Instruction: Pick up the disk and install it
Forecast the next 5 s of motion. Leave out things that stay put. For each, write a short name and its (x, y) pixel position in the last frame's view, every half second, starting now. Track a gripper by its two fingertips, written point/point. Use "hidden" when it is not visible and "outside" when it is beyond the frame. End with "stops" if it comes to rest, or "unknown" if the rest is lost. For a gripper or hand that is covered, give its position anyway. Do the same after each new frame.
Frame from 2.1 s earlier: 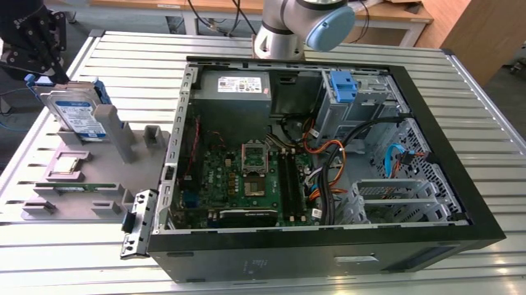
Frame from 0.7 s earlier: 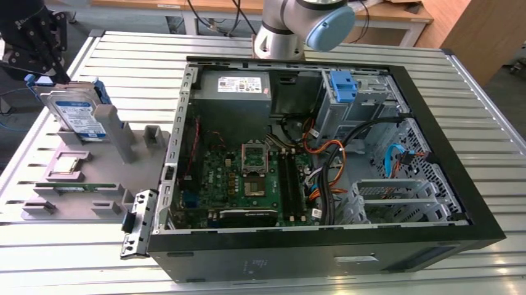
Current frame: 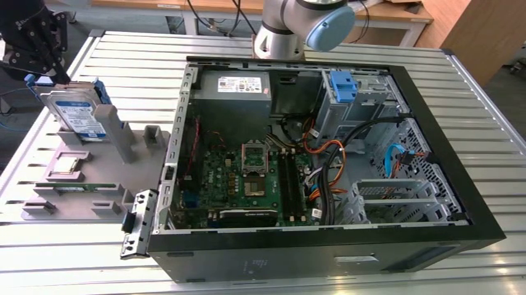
gripper: (65, 88)/(65, 88) (65, 88)/(65, 88) (68, 86)/(63, 91) (71, 81)/(59, 95) (73, 77)/(55, 98) (74, 75)/(54, 99) (76, 79)/(56, 103) (76, 79)/(57, 103) (75, 79)/(58, 104) stops

